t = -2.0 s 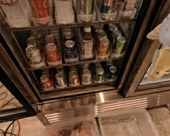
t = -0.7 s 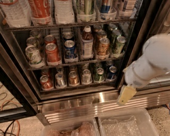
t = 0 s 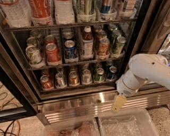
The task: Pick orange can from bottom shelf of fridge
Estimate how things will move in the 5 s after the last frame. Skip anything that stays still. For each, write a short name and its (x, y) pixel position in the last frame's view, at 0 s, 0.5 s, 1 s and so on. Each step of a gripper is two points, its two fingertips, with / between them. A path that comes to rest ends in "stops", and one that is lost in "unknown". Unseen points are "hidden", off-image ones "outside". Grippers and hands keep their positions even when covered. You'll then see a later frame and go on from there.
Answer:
robot gripper: (114, 112)/(116, 82) (110, 116)/(112, 87) (102, 123)/(108, 95) (96, 125)/(106, 99) (95, 122)/(105, 97) (91, 117)/(102, 93) (86, 110)/(100, 89) (81, 107)/(95, 85) (79, 107)/(93, 85) (73, 107)/(89, 86) (69, 108)/(86, 87)

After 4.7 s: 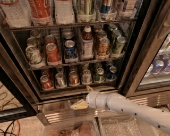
robot gripper: (71, 108)/(87, 86) (67, 108)/(85, 87) (64, 108)/(83, 88) (60, 107)/(81, 88) (57, 103)/(80, 86) (58, 99)/(82, 84) (60, 95)/(84, 84) (61, 91)/(84, 82) (65, 87)/(77, 82) (64, 87)/(78, 80) (64, 85)/(79, 79)

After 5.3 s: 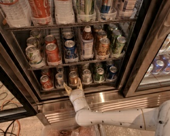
orange can: (74, 78) (74, 78) (74, 78) (74, 78) (74, 78) (74, 78) (74, 78) (74, 78) (74, 77) (76, 77) (79, 81)
robot gripper: (64, 83)/(79, 78) (65, 81)/(79, 77) (65, 79)/(79, 76) (66, 78)/(79, 75) (67, 77)/(79, 74) (68, 77)/(80, 74) (68, 77)/(80, 74) (68, 77)/(80, 74) (67, 76)/(80, 73) (69, 78)/(82, 73) (71, 82)/(84, 76)

